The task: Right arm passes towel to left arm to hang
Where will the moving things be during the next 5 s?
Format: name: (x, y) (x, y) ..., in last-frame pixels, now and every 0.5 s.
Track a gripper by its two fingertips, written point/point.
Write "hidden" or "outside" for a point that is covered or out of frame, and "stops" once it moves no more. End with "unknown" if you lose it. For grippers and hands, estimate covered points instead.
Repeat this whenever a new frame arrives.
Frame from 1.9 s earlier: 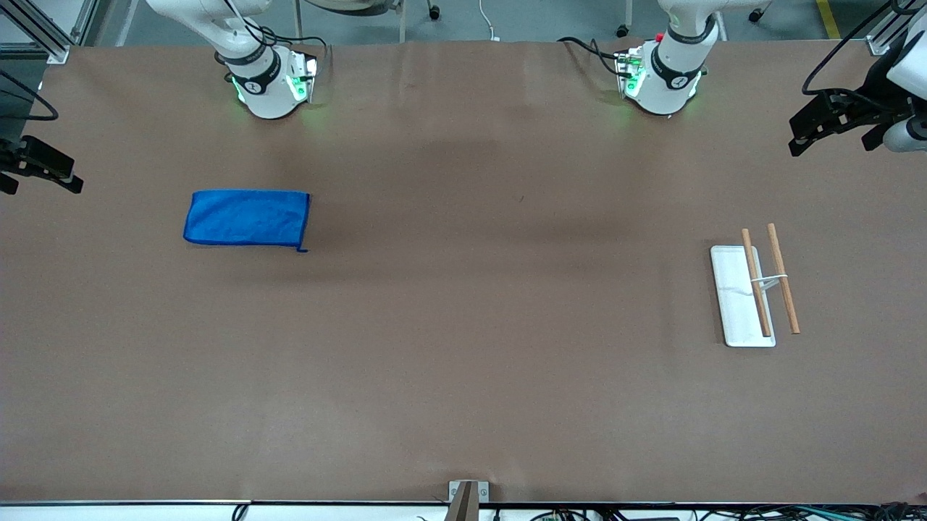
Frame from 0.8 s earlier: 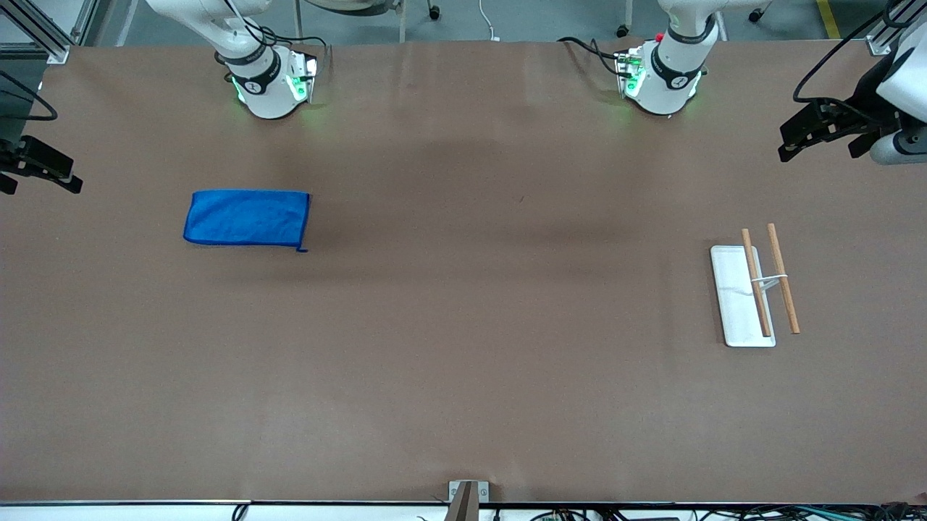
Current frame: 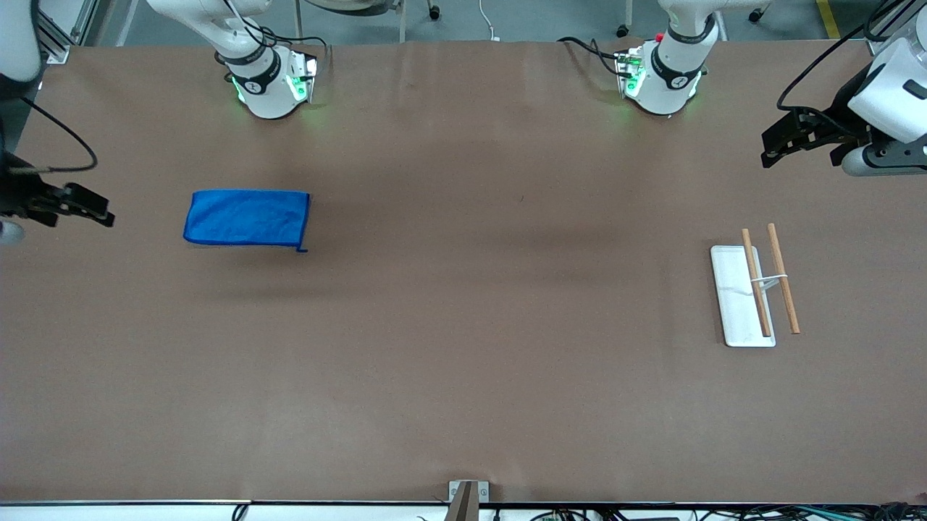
blue towel: (248, 219) (248, 219) (248, 219) (248, 219) (248, 219) (252, 219) (255, 222) (256, 225) (260, 228) (315, 214) (369, 201)
robot's left gripper: (765, 163)/(828, 162) (759, 169)/(821, 168) (760, 171)/(823, 170) (764, 170)/(827, 169) (766, 170)/(829, 168) (765, 170)/(829, 169) (775, 166)/(840, 166) (778, 164)/(844, 164) (775, 163)/(840, 164) (710, 160)/(762, 173) (626, 186)/(651, 210)
robot's right gripper: (58, 222)/(110, 222) (135, 241)/(176, 242) (187, 236)/(223, 235) (213, 229)/(245, 229) (219, 225)/(248, 224) (231, 225)/(244, 224) (237, 224)/(242, 224) (235, 225)/(240, 225) (244, 223)/(249, 222) (290, 216)/(294, 214) (355, 187)/(358, 184)

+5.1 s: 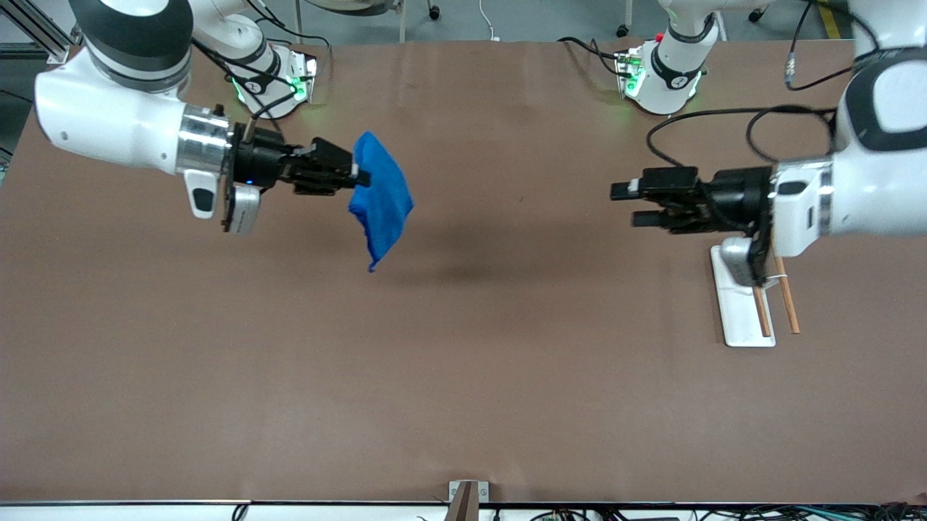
blue towel: (381, 198) (456, 166) (483, 144) (500, 133) (511, 125) (519, 124) (519, 131) (516, 185) (588, 248) (633, 275) (708, 282)
robot's left gripper: (609, 193)/(628, 218) (548, 210)/(546, 237) (531, 189)/(520, 207) (525, 188)/(511, 204) (520, 170)/(507, 184) (520, 167)/(517, 170) (524, 171)/(523, 172) (540, 186)/(539, 186) (593, 226)/(593, 226) (647, 258)/(648, 258) (726, 268)/(728, 267)
robot's right gripper: (374, 181)/(376, 178) (450, 150)/(451, 146) (477, 129)/(479, 125) (489, 119)/(491, 115) (504, 111)/(506, 108) (517, 109)/(518, 106) (517, 109)/(519, 105) (491, 139)/(501, 116) (411, 211)/(434, 190) (289, 245)/(315, 235) (152, 240)/(192, 237)

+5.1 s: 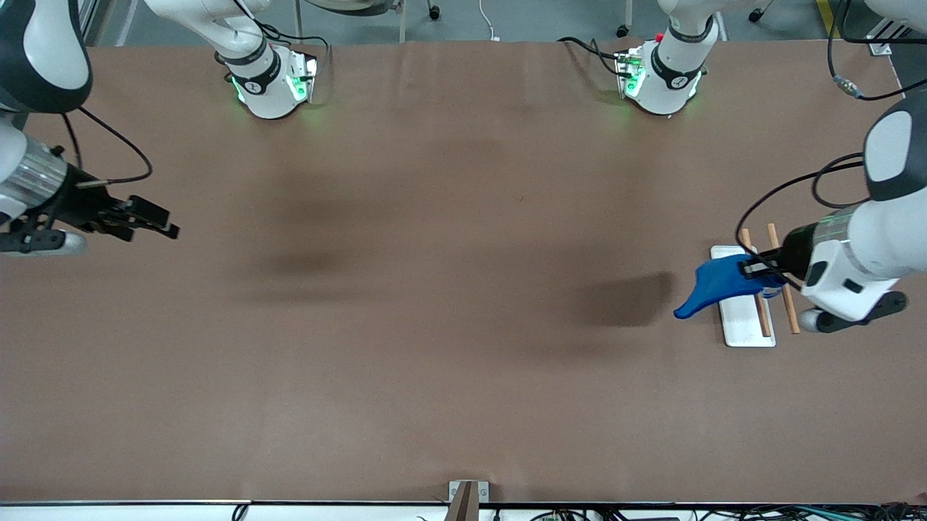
blue towel: (726, 282) (742, 283) (767, 282) (786, 282) (780, 284) (760, 284) stops
robot's left gripper: (743, 268)/(746, 268) (779, 268)/(782, 266) (833, 268)/(836, 266) (865, 272)/(868, 271) (860, 287)/(866, 285) (860, 296)/(888, 291) (874, 308)/outside (852, 275)/(925, 278) (835, 233)/(905, 238) (789, 186)/(855, 189) (781, 164)/(846, 167)
robot's right gripper: (130, 235)/(172, 233) (69, 194)/(119, 193) (38, 174)/(91, 176) (15, 190)/(70, 193) (23, 192)/(78, 194) (33, 198)/(86, 200) (37, 201)/(90, 203) (31, 202)/(84, 205) (28, 200)/(83, 203) (19, 168)/(76, 170) (16, 162)/(73, 165)

